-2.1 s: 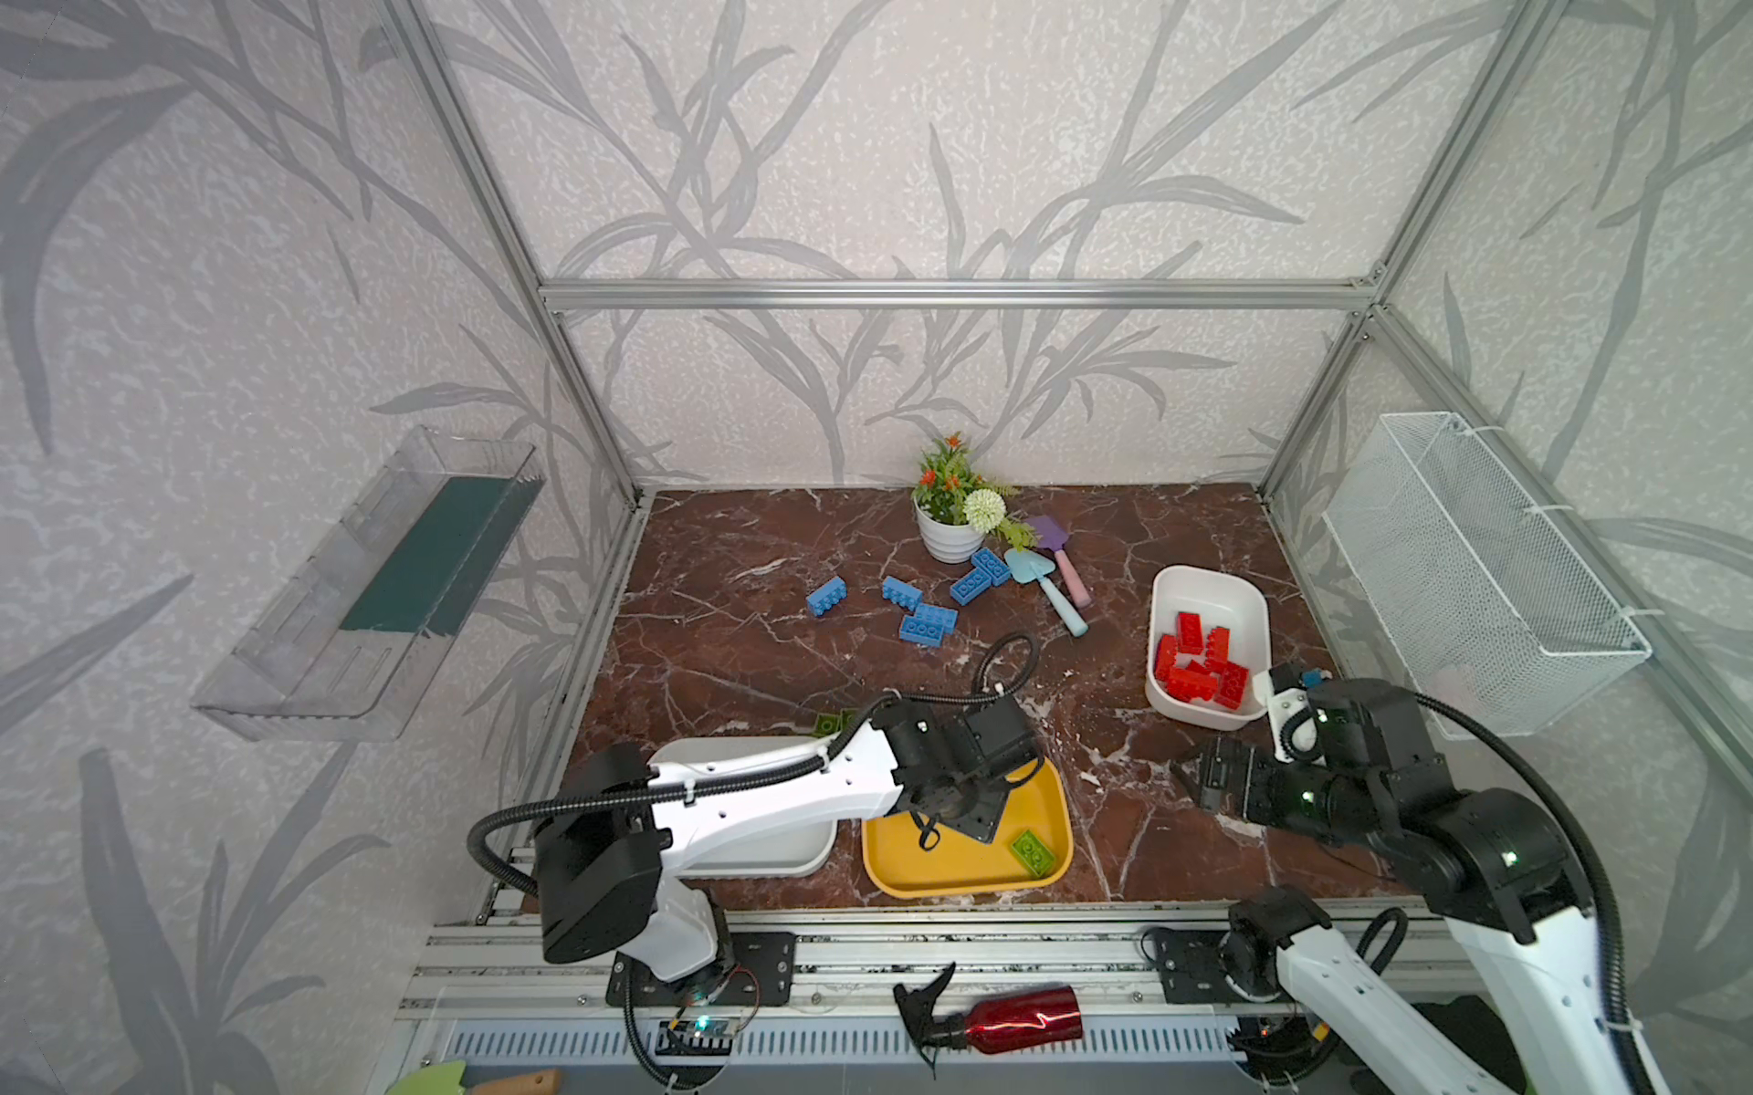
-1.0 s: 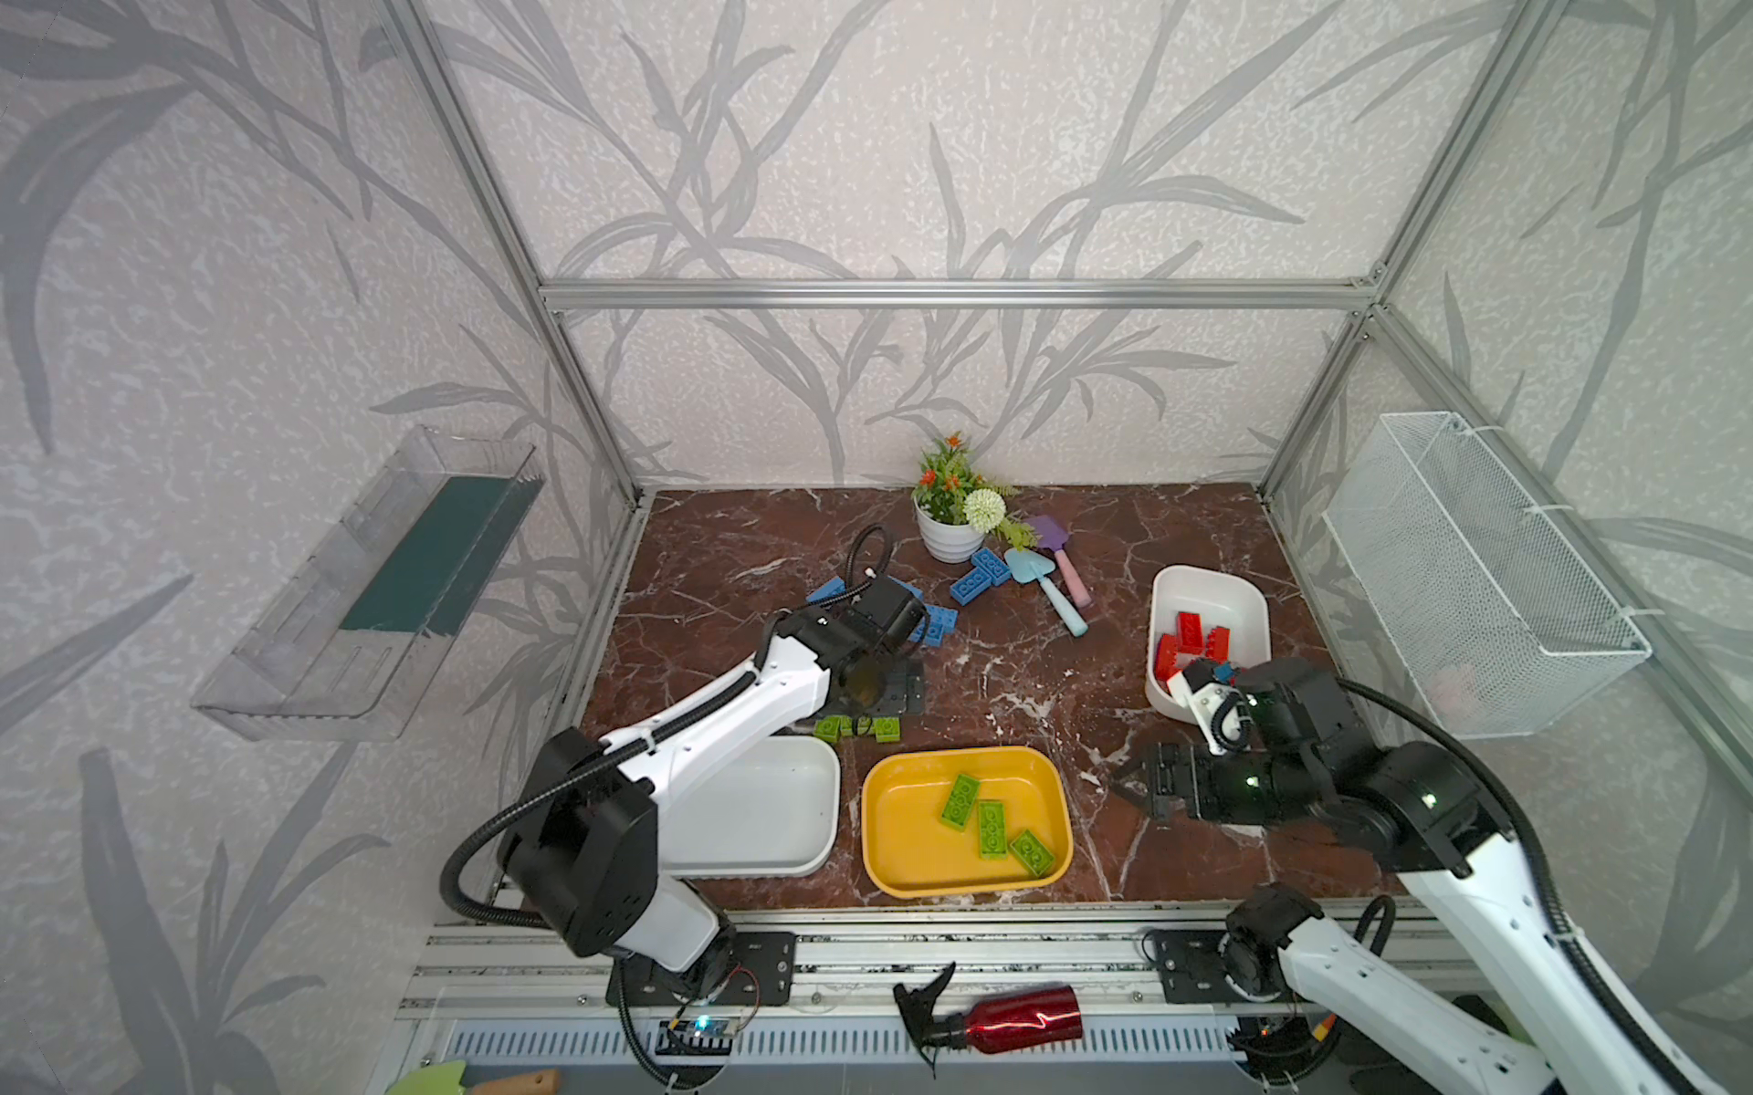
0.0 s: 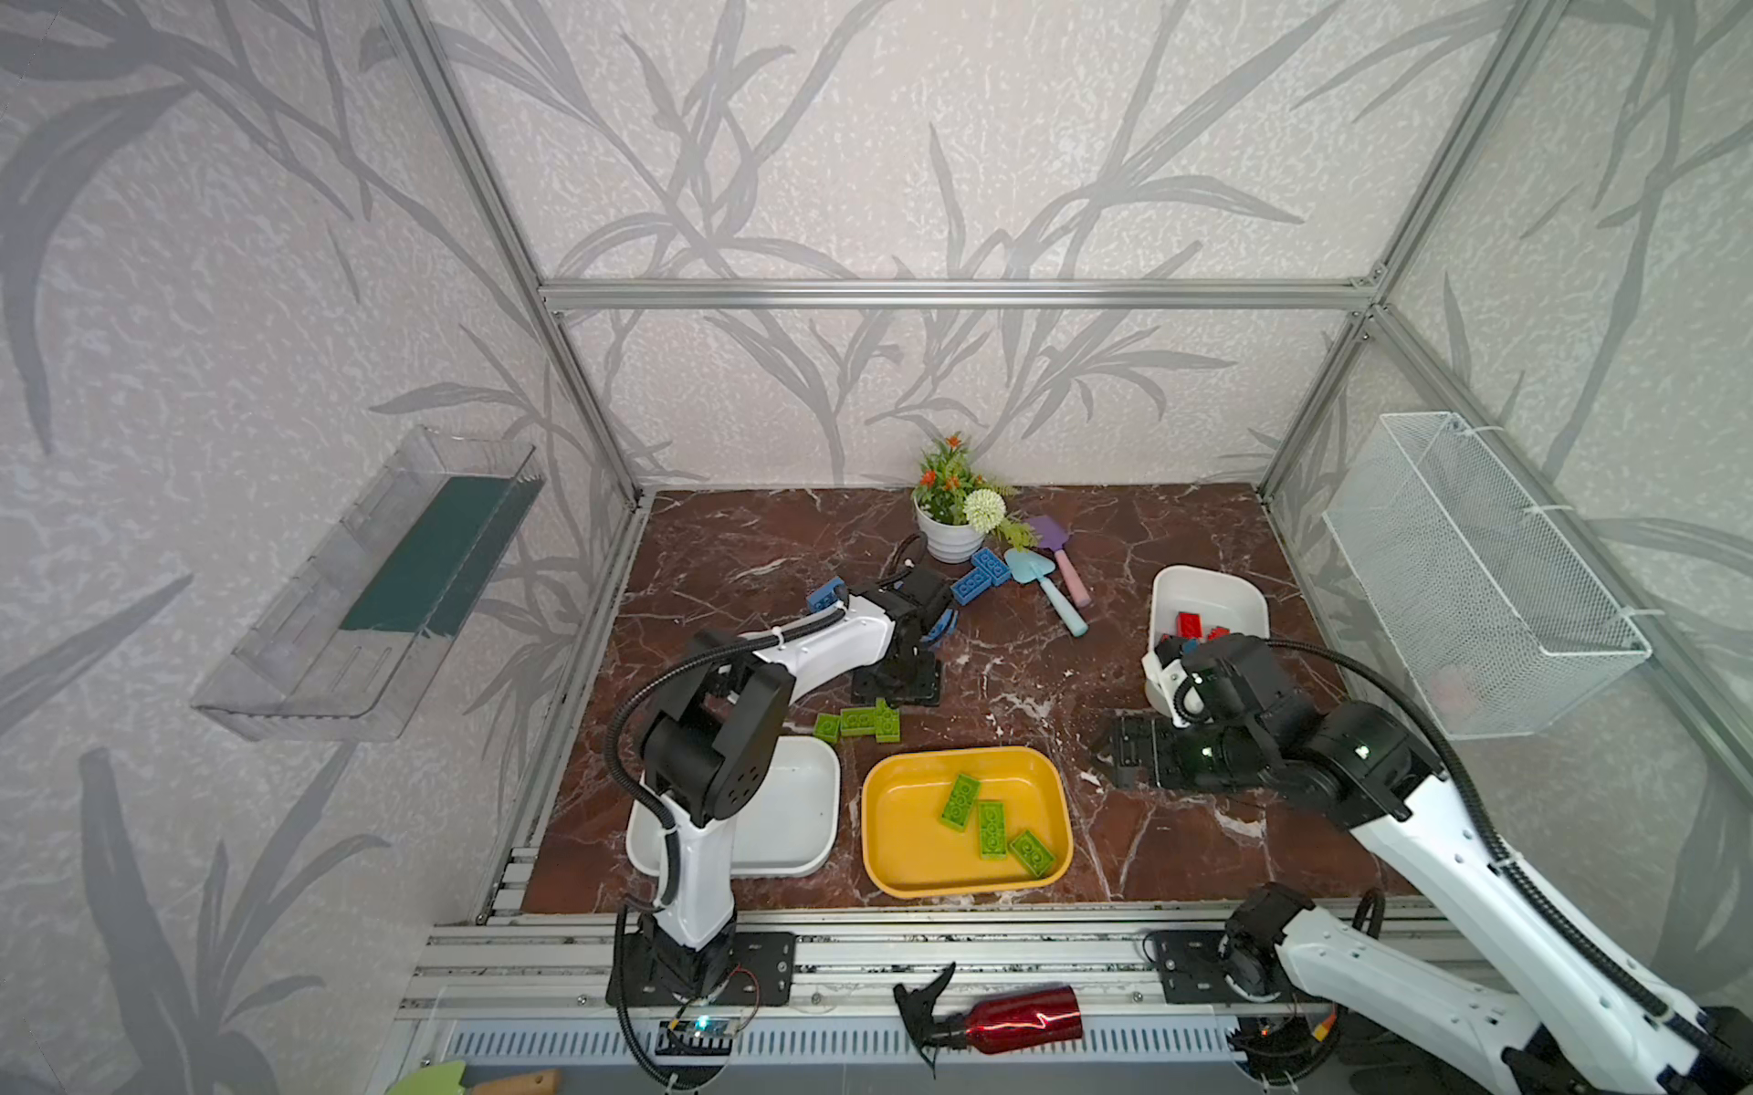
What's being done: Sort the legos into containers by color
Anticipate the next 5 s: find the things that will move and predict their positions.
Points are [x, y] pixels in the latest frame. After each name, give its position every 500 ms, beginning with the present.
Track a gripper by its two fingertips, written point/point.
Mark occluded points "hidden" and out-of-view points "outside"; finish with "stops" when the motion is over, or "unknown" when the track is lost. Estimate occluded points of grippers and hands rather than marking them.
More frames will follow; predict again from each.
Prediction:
green lego brick: [885, 723] [889, 726] [903, 738] [941, 788] [961, 835] [964, 854] stops
robot's left gripper: [879, 695]/[925, 697] [883, 710]/[918, 709] [891, 702]/[909, 702] [940, 714]/[960, 717] [946, 801]/[968, 806] [892, 760]/[949, 763] [839, 723]/[892, 705] [851, 736]/[895, 715] [847, 734]/[886, 712] [852, 725]/[876, 711] [860, 685]/[878, 678]
robot's right gripper: [1091, 758]/[1156, 762] [1098, 763]/[1165, 767] [1115, 773]/[1182, 777] [1128, 778]/[1195, 784] [1131, 795]/[1197, 798] [1134, 798]/[1201, 800] [1110, 776]/[1177, 778] [1094, 761]/[1161, 760] [1100, 742]/[1167, 744] stops

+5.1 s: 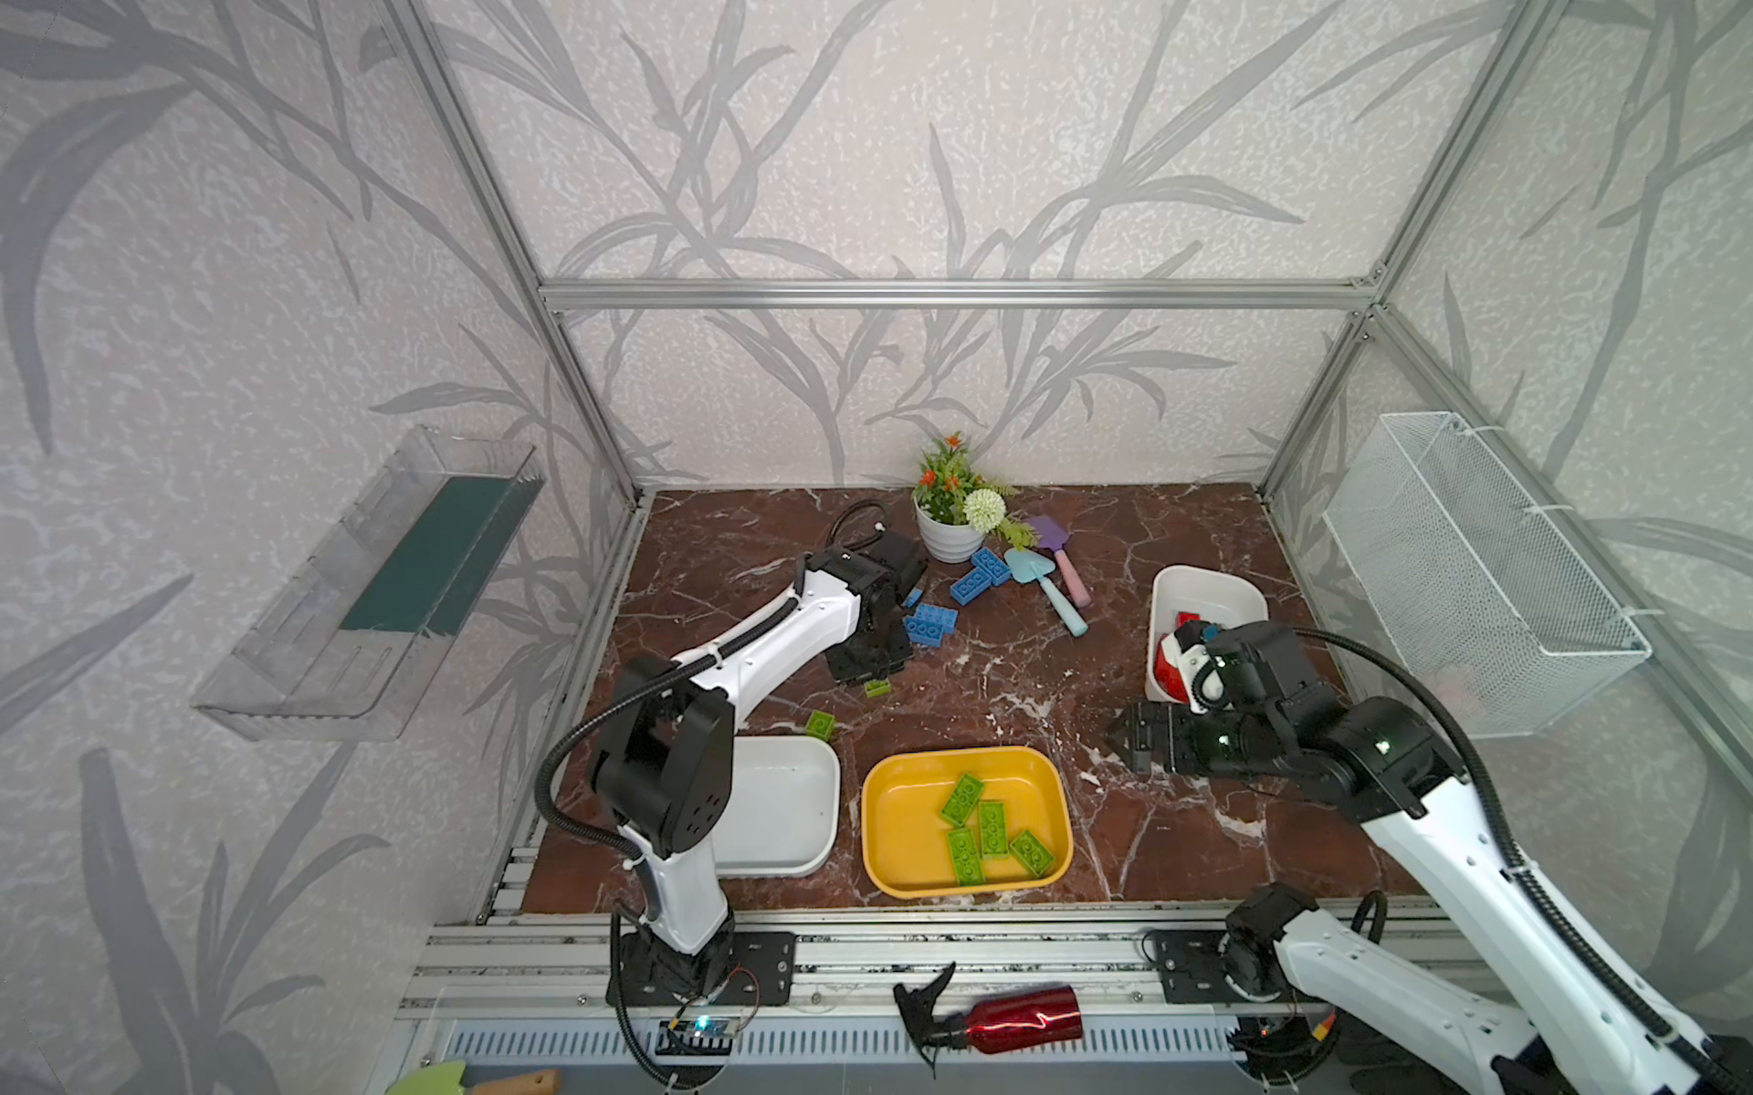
green lego brick: [876, 684] [912, 720] hidden [898, 808] stops
small green lego brick: [819, 723] [819, 723] [819, 723] [819, 723] [819, 723] [819, 723] [830, 718] [854, 711] [863, 709] [876, 684] [926, 783]
robot's left gripper: [864, 677]/[883, 671] [917, 772]/[938, 770] [886, 785]/[953, 780] [784, 710]/[843, 681] [786, 724]/[841, 702] [799, 730]/[851, 711] [818, 719]/[861, 702] [845, 714]/[883, 701] [854, 709]/[872, 703] [868, 682]/[886, 678] [915, 772]/[936, 771]
robot's right gripper: [1107, 737]/[1174, 742] [1141, 779]/[1208, 781] [1147, 800]/[1215, 800] [1111, 760]/[1177, 763] [1084, 721]/[1148, 724] [1087, 704]/[1150, 711] [1092, 704]/[1155, 712] [1098, 712]/[1160, 720] [1109, 717]/[1172, 725] [1124, 730]/[1189, 740] [1147, 772]/[1212, 780]

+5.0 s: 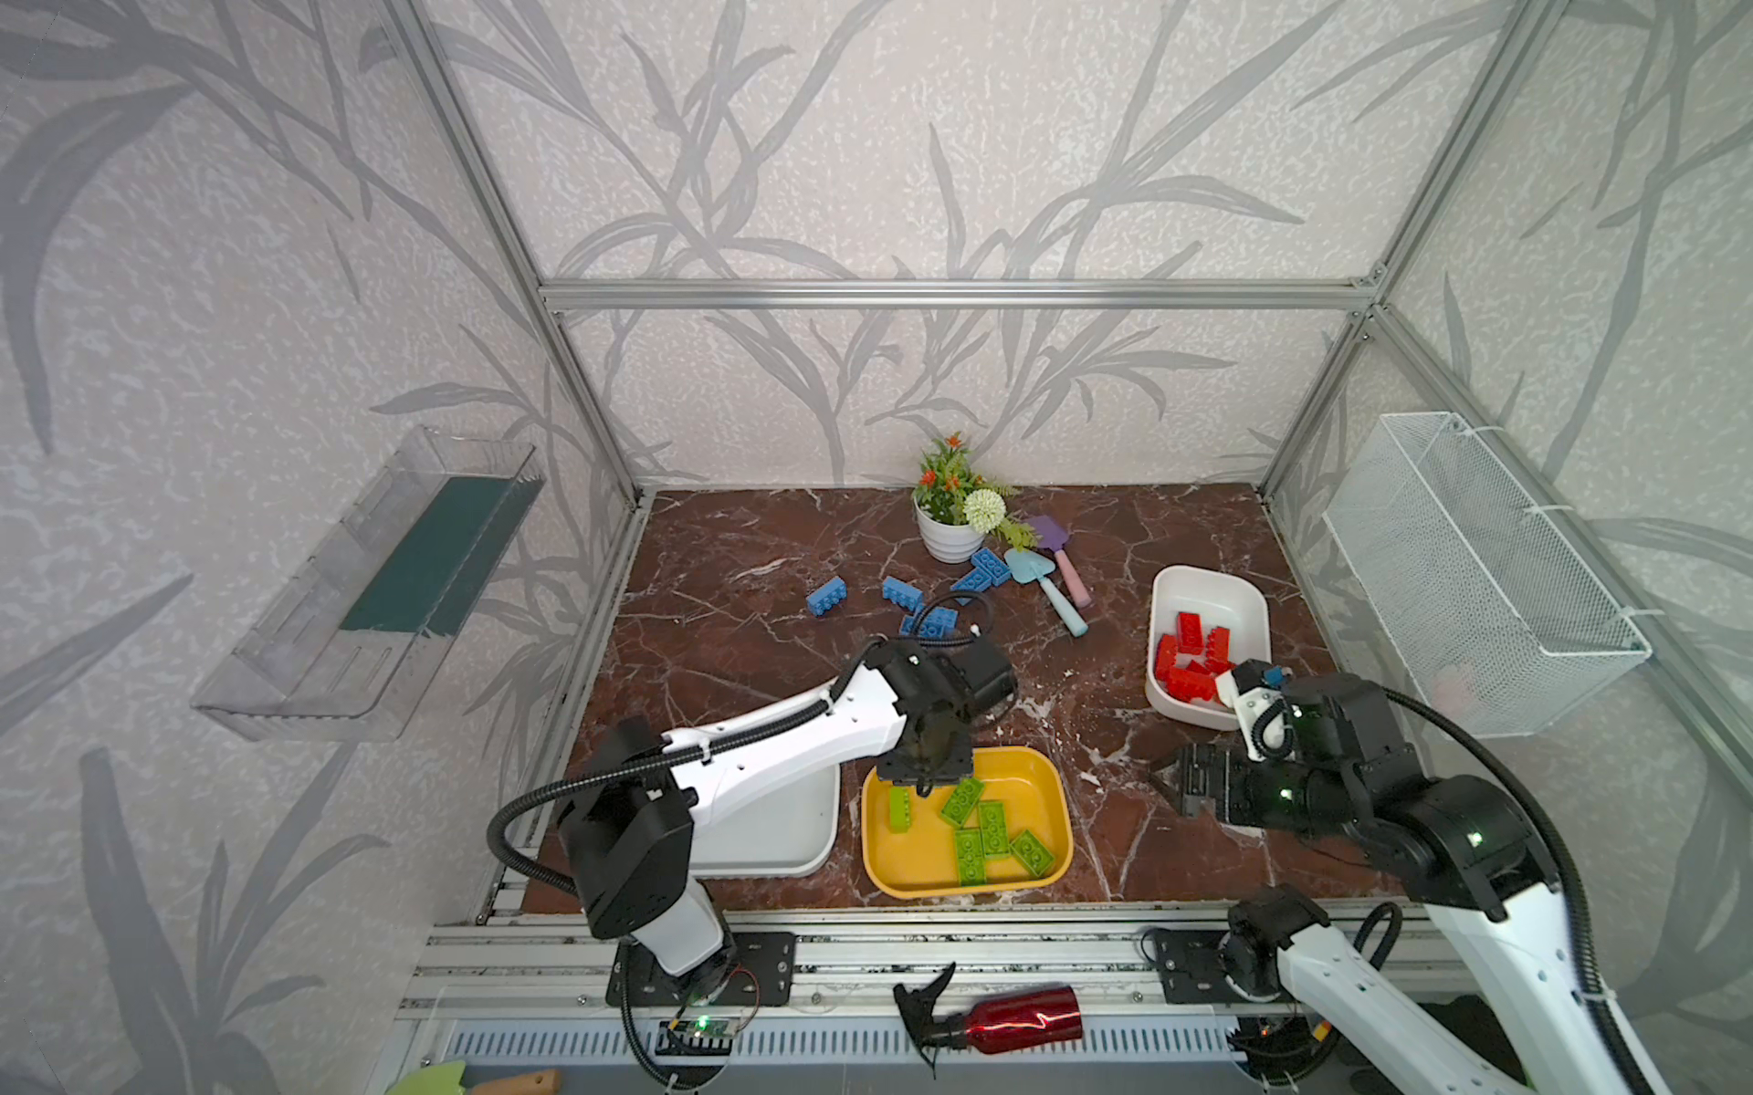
small green lego brick: [926, 783] hidden [926, 846] stops
blue lego brick: [824, 594] hidden hidden [824, 594] [822, 598] [820, 602] [826, 604] [801, 638] [777, 680] [787, 727] [798, 774]
robot's left gripper: [915, 772]/[936, 771] [906, 775]/[968, 771] [836, 640]/[891, 622] [812, 576]/[861, 572] [811, 585]/[853, 589] [813, 599]/[849, 602] [827, 592]/[842, 593] [819, 610]/[831, 610] [756, 698]/[771, 694] [744, 799]/[758, 789] [732, 796]/[789, 766]
robot's right gripper: [1147, 772]/[1212, 780] [1145, 790]/[1208, 797] [1112, 742]/[1175, 750] [1080, 683]/[1142, 692] [1084, 675]/[1148, 686] [1094, 680]/[1159, 694] [1116, 702]/[1181, 722] [1100, 712]/[1166, 725] [1058, 731]/[1123, 728] [1052, 757]/[1113, 746] [1072, 758]/[1134, 747]

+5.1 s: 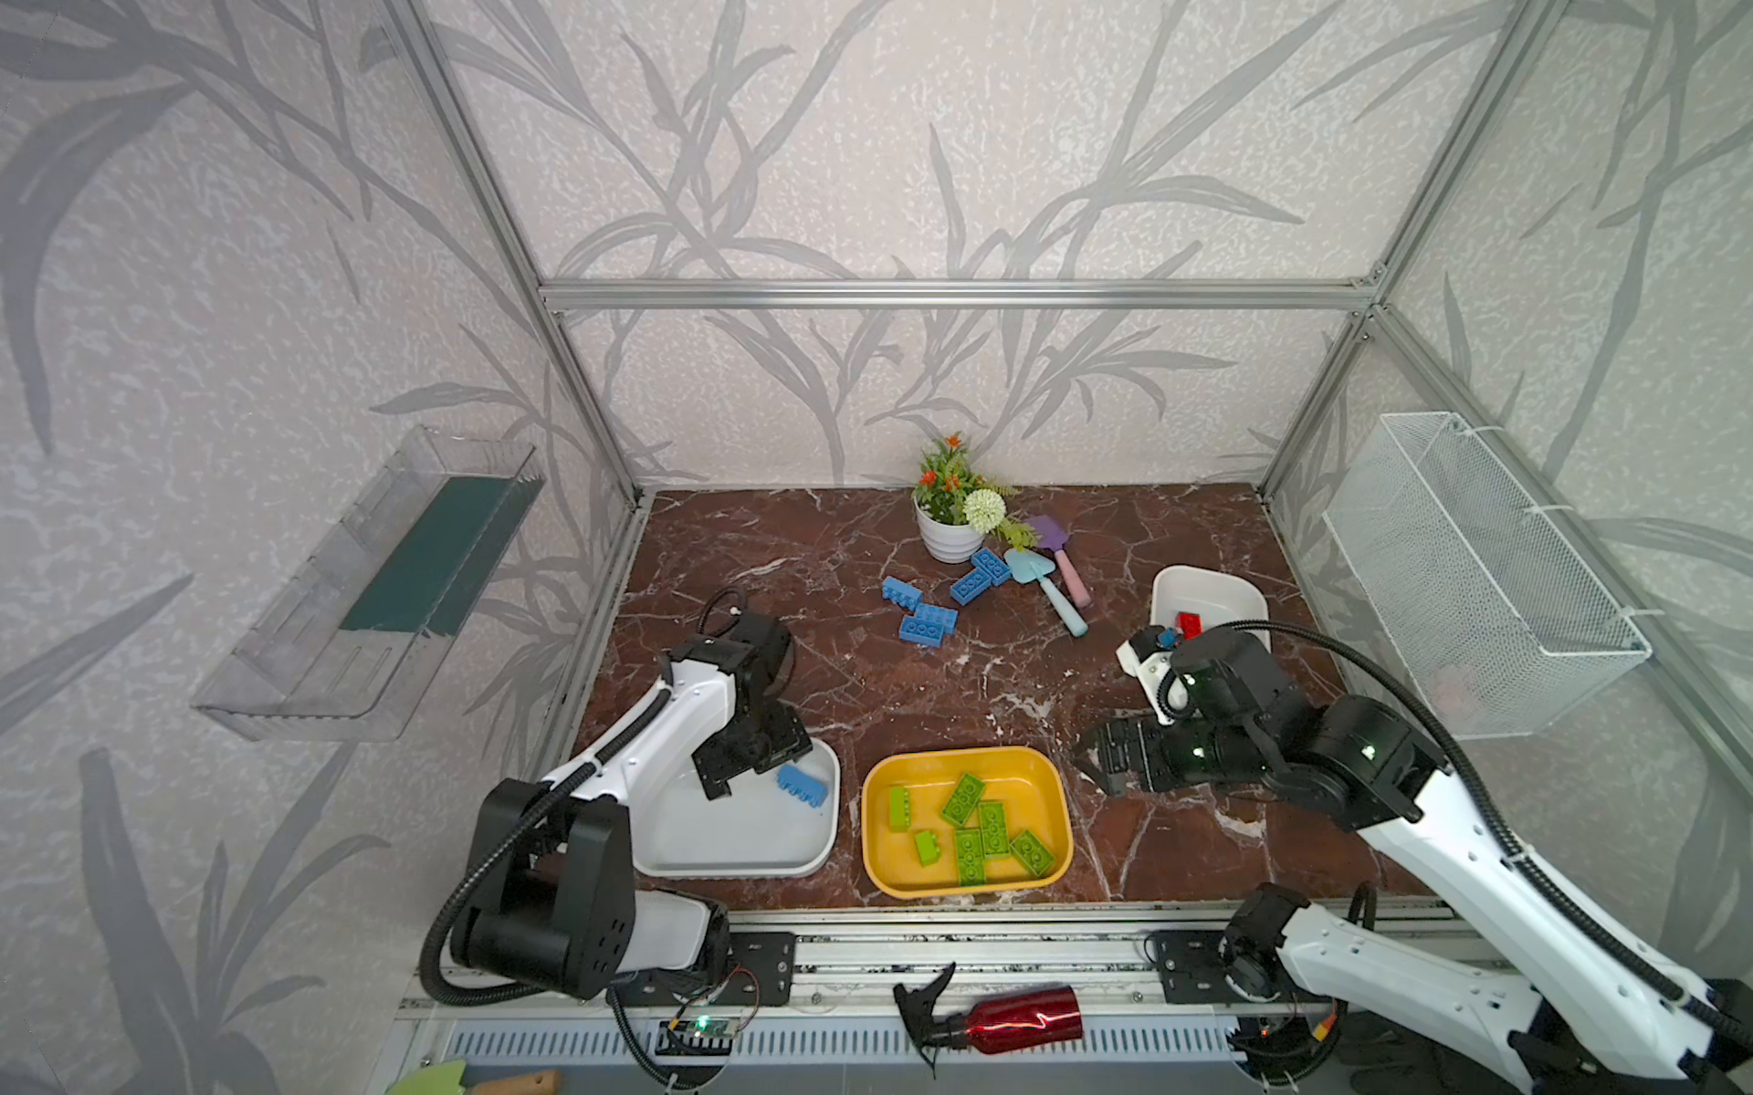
blue lego brick: [800, 783] [797, 753] [794, 728] stops
blue lego brick: [898, 591] [898, 591] [898, 591] [898, 591] [898, 591] [900, 597] [869, 628] [816, 676] [781, 714] [760, 745] [738, 777]
white rectangular tray: [734, 805] [742, 784] [748, 766] stops
robot's left gripper: [733, 784]/[790, 755] [743, 735]/[794, 713] [771, 654]/[826, 629] [867, 602]/[912, 579] [877, 590]/[915, 565] [890, 597]/[908, 585] [887, 591]/[897, 585] [814, 613]/[827, 606] [747, 762]/[759, 752] [724, 759]/[779, 716] [822, 629]/[885, 606]
robot's right gripper: [1074, 759]/[1137, 747] [1072, 751]/[1138, 741] [1073, 721]/[1140, 717] [1087, 697]/[1154, 699] [1124, 686]/[1193, 696] [1143, 694]/[1213, 706] [1143, 699]/[1212, 711] [1132, 700]/[1197, 712] [1101, 728]/[1162, 727] [1105, 732]/[1166, 727] [1094, 723]/[1154, 716]

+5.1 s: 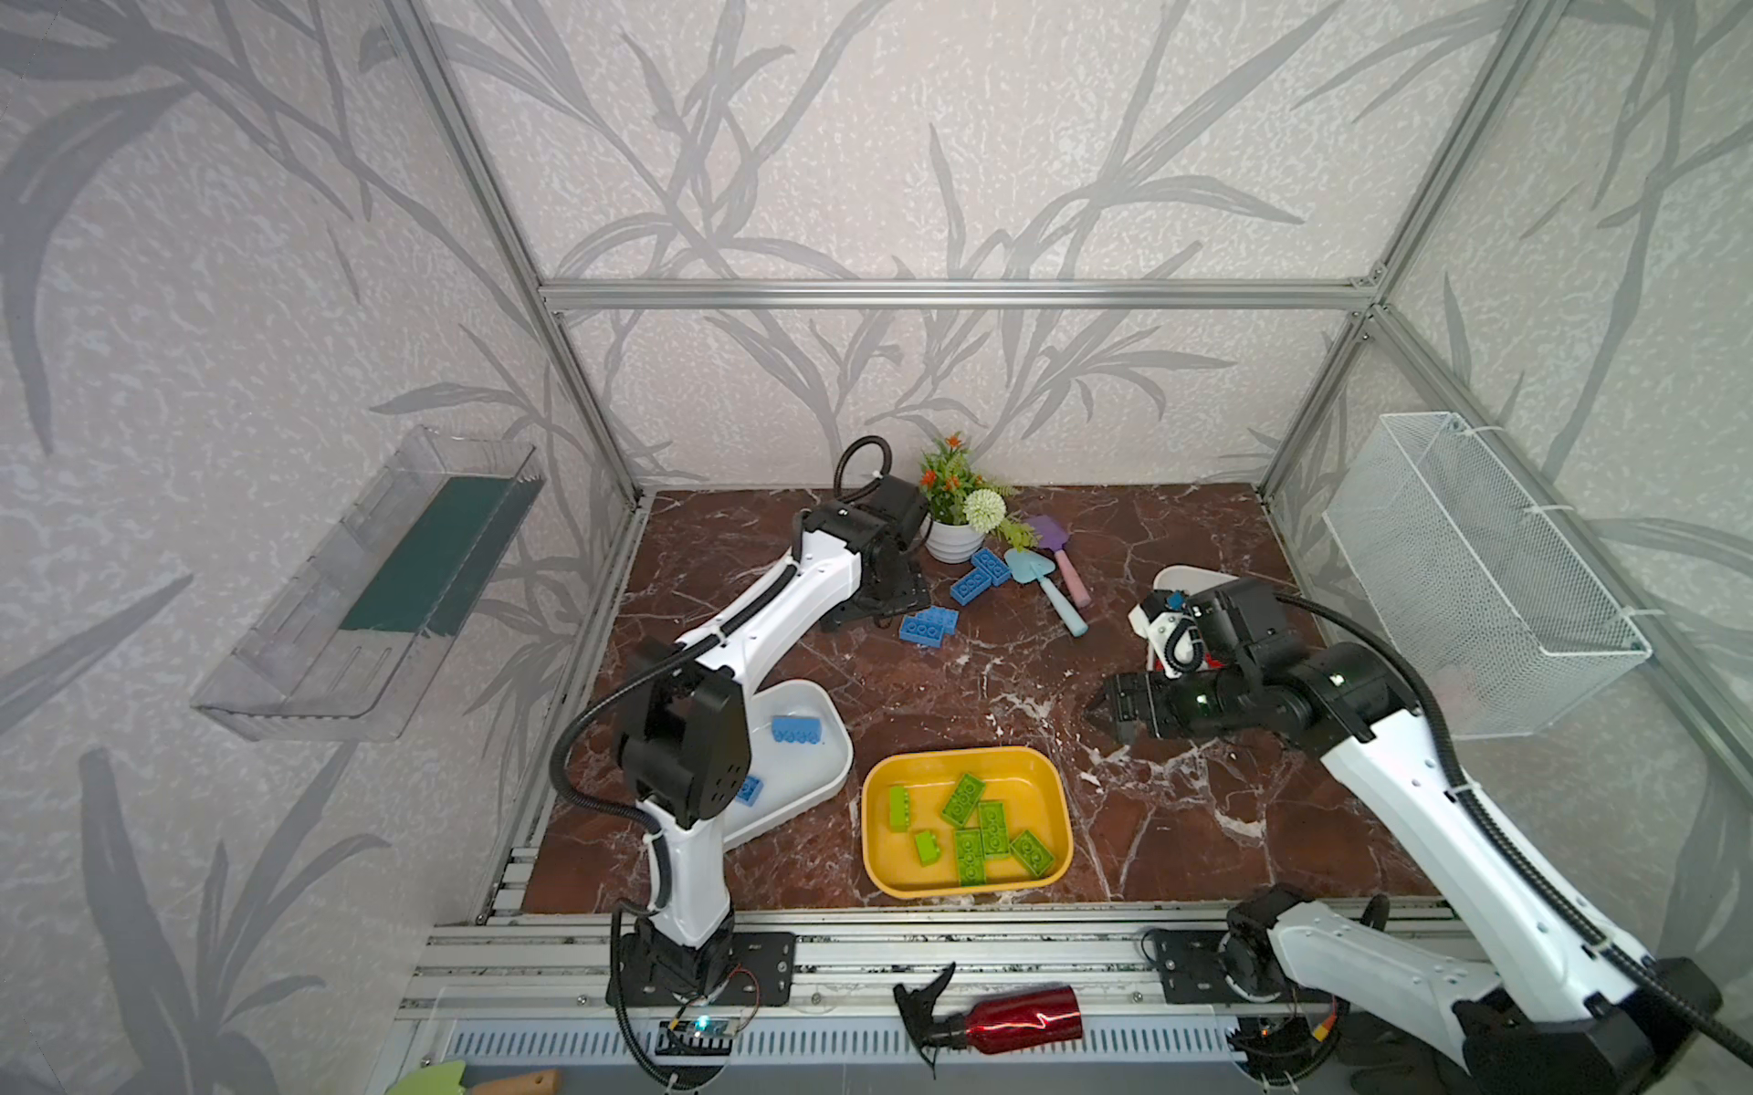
blue lego brick: [920, 632] [920, 632] [920, 632] hidden hidden hidden hidden [797, 766] stops
robot's left gripper: [840, 617]/[903, 600] [886, 609]/[943, 613] [899, 616]/[951, 625] [899, 629]/[939, 636] [890, 637]/[925, 642] [815, 676]/[857, 671] [744, 773]/[813, 752] [806, 655]/[873, 644] [897, 605]/[959, 616] [918, 596]/[973, 605] [910, 606]/[959, 611]
robot's right gripper: [1088, 714]/[1149, 710] [1062, 653]/[1125, 657] [1057, 642]/[1121, 647] [1065, 651]/[1129, 657] [1083, 670]/[1149, 675] [1083, 698]/[1145, 700] [1088, 723]/[1148, 724] [1103, 725]/[1165, 727] [1117, 721]/[1184, 725] [1122, 713]/[1192, 719] [1115, 701]/[1185, 710]

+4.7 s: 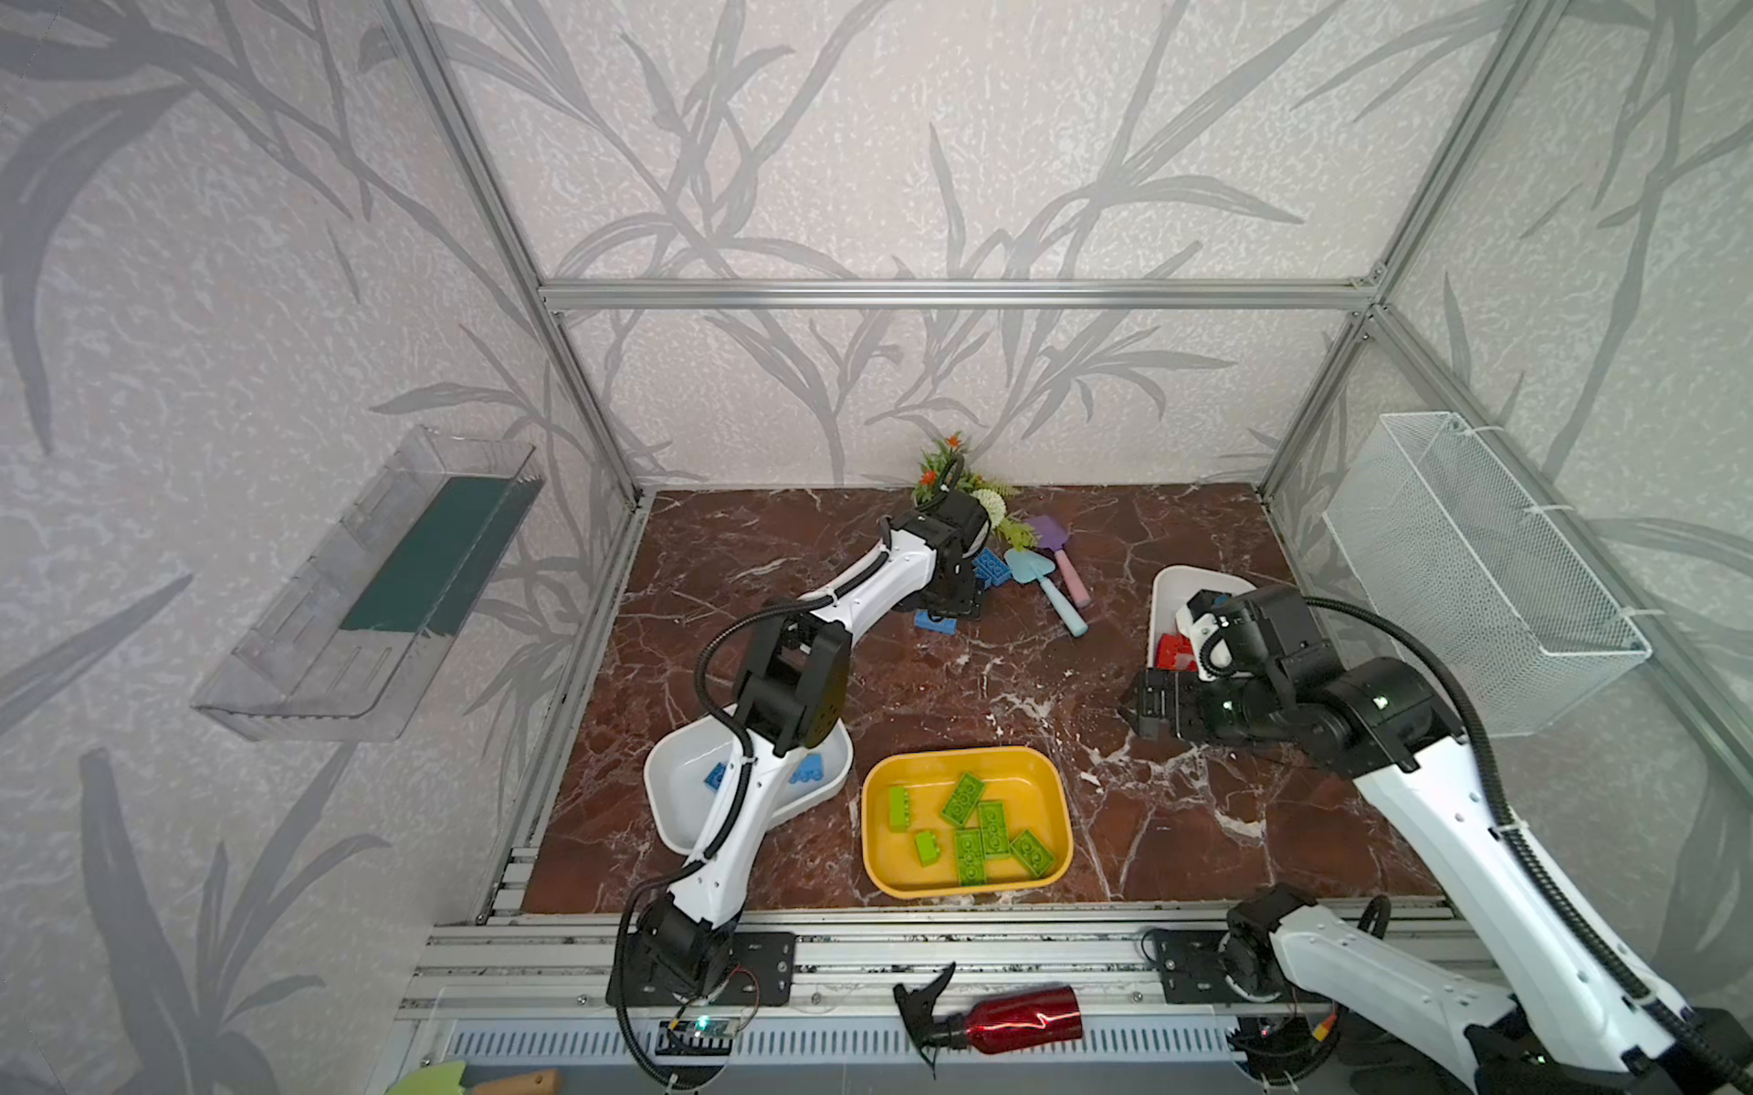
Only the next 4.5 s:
blue lego brick: [934, 619] [937, 620] [939, 621] hidden hidden [770, 799] [770, 799] [770, 799] hidden hidden
robot's left gripper: [917, 601]/[967, 607] [913, 611]/[961, 616] [918, 617]/[954, 621] [895, 627]/[932, 632] [806, 675]/[850, 672] [733, 776]/[804, 755] [816, 648]/[881, 647] [911, 590]/[958, 599] [954, 560]/[998, 569] [957, 568]/[999, 576]
robot's right gripper: [1120, 707]/[1191, 714] [1113, 698]/[1184, 708] [1117, 698]/[1187, 708] [1113, 694]/[1182, 703] [1089, 695]/[1153, 696] [1077, 722]/[1139, 718] [1092, 720]/[1156, 716] [1108, 704]/[1176, 708] [1127, 682]/[1197, 695] [1130, 674]/[1198, 690]

